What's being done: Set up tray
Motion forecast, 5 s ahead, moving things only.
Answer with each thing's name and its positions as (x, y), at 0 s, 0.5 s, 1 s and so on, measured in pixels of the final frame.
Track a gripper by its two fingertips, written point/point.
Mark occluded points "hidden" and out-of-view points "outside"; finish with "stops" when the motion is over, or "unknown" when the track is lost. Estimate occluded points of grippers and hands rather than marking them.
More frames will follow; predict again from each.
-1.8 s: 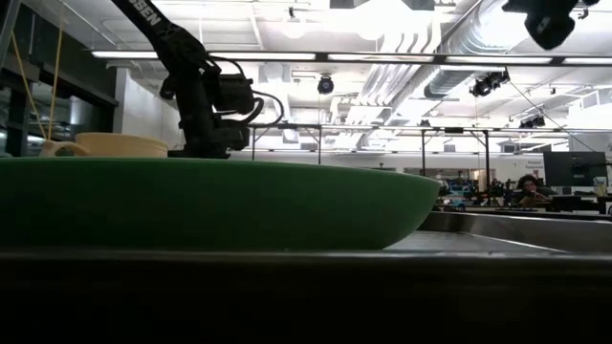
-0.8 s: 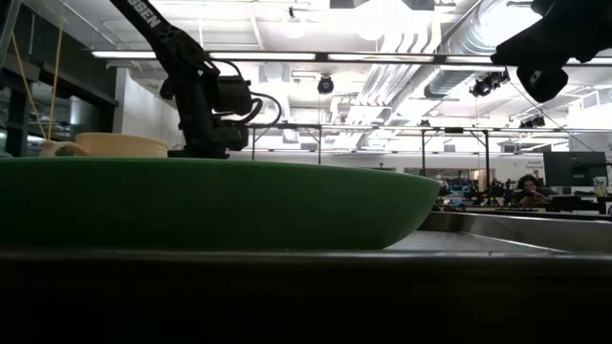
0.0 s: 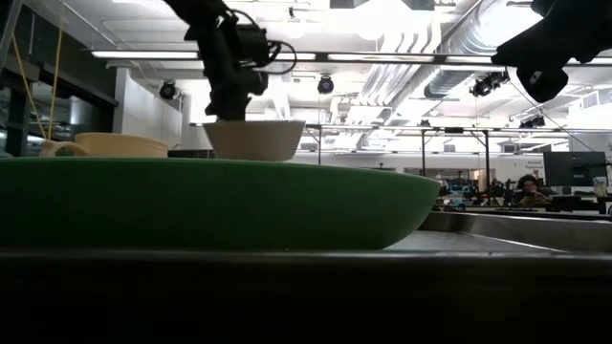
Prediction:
white bowl: (254, 141) (252, 114) (254, 109) (276, 90) (298, 75) (317, 70) (325, 74) (321, 82) (318, 89) (316, 96) (315, 102)
robot's left gripper: (244, 138)/(245, 138) (242, 117)/(243, 117) (247, 115)/(247, 115) (271, 101)/(271, 101) (288, 88)/(288, 88) (305, 86)/(305, 86) (317, 87)/(317, 87) (308, 95)/(308, 94) (302, 98)/(303, 98) (300, 101)/(301, 101) (299, 103)/(299, 103)
robot's right gripper: (497, 52)/(495, 56) (497, 52)/(496, 56) (498, 57)/(497, 60) (493, 60)/(492, 63) (488, 48)/(486, 52) (478, 33)/(476, 39) (454, 16)/(453, 24) outside/(424, 8) (398, 8)/(399, 20) (382, 28)/(388, 48) (376, 41)/(384, 59)

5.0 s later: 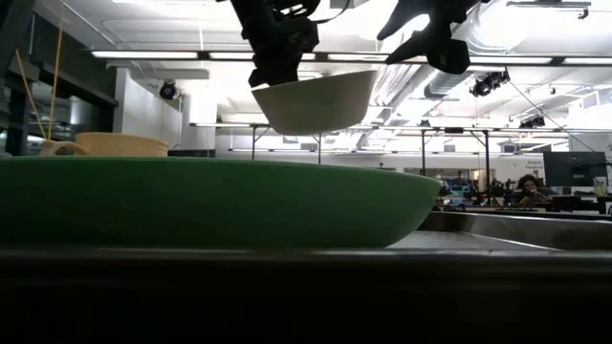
white bowl: (315, 102) (322, 99) (323, 105) (324, 109) (328, 111) (330, 102) (332, 97) (335, 96) (340, 96) (345, 91) (337, 73)
robot's left gripper: (299, 103)/(299, 103) (305, 101)/(305, 100) (304, 102)/(304, 102) (304, 102)/(304, 102) (307, 101)/(307, 100) (320, 91)/(323, 87) (335, 78)/(338, 75) (332, 82)/(334, 79) (335, 70)/(337, 67) (318, 49)/(320, 47) (257, 38)/(258, 36)
robot's right gripper: (376, 41)/(384, 59) (372, 60)/(381, 76) (364, 84)/(373, 98) (368, 94)/(370, 96) (369, 95)/(370, 97) (374, 101)/(374, 101) (373, 98)/(373, 98) (377, 102)/(377, 102) (379, 103)/(379, 103) (380, 104)/(380, 104) (368, 88)/(368, 88)

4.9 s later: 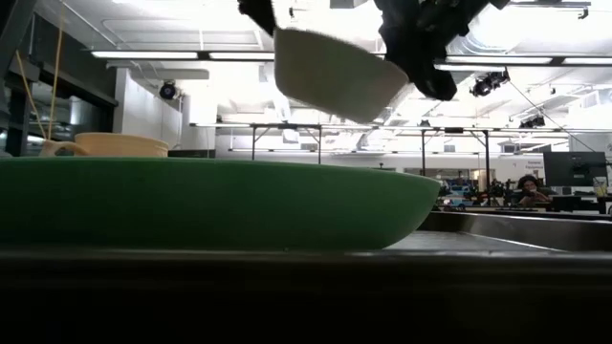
white bowl: (338, 75) (334, 65) (331, 55) (328, 37) (325, 21) (323, 10) (323, 4) (321, 1) hidden hidden hidden
robot's left gripper: (272, 36)/(273, 35) (234, 21)/(235, 20) (229, 6)/(229, 5) outside outside outside outside outside (133, 14)/(130, 11) (126, 27)/(123, 25) (125, 27)/(122, 25)
robot's right gripper: (370, 92)/(370, 92) (366, 81)/(366, 81) (365, 80)/(365, 80) (360, 64)/(360, 64) (359, 50)/(359, 50) (358, 47)/(358, 47) (356, 38)/(356, 38) (355, 10)/(355, 10) outside outside outside

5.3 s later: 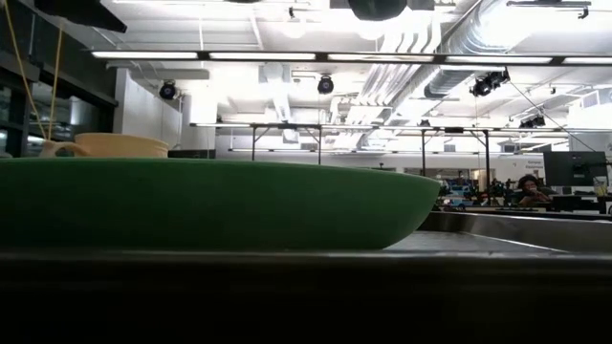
white bowl: (244, 0) (215, 5) (227, 13) (232, 23) (228, 38) (229, 57) (222, 63) (204, 103) (211, 129) (213, 135) (214, 134)
robot's left gripper: (125, 29)/(122, 27) (126, 45)/(123, 44) (126, 36)/(122, 34) (113, 22)/(106, 20) (109, 32)/(102, 30) (102, 38)/(94, 36) stops
robot's right gripper: outside (290, 38)/(290, 38) (300, 45)/(300, 45) (311, 60)/(311, 60) (306, 70)/(306, 70) (313, 88)/(313, 88) (307, 95)/(307, 95) (294, 138)/(294, 138) (296, 149)/(296, 149) stops

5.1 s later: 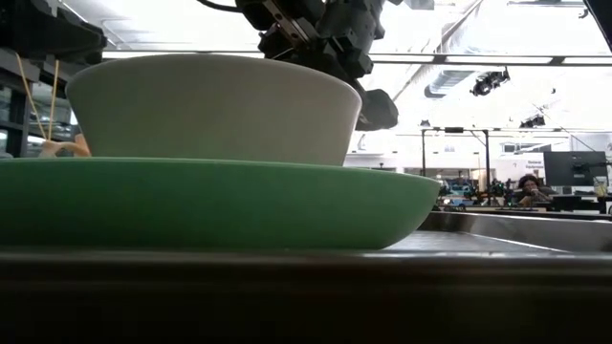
white bowl: (214, 134) (213, 151) (208, 150) stops
robot's right gripper: (295, 148)/(295, 148) (292, 146)/(297, 149) (290, 146)/(298, 153) (286, 136)/(296, 144) (296, 99)/(302, 105) (408, 80)/(413, 84) (520, 48)/(525, 51) outside outside outside outside

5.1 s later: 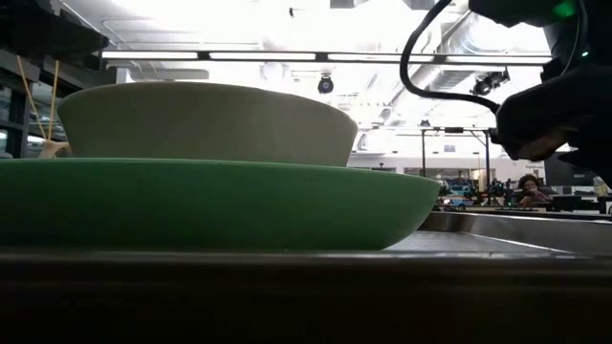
robot's right gripper: outside outside outside outside outside outside outside outside outside outside (571, 174)/(571, 174)

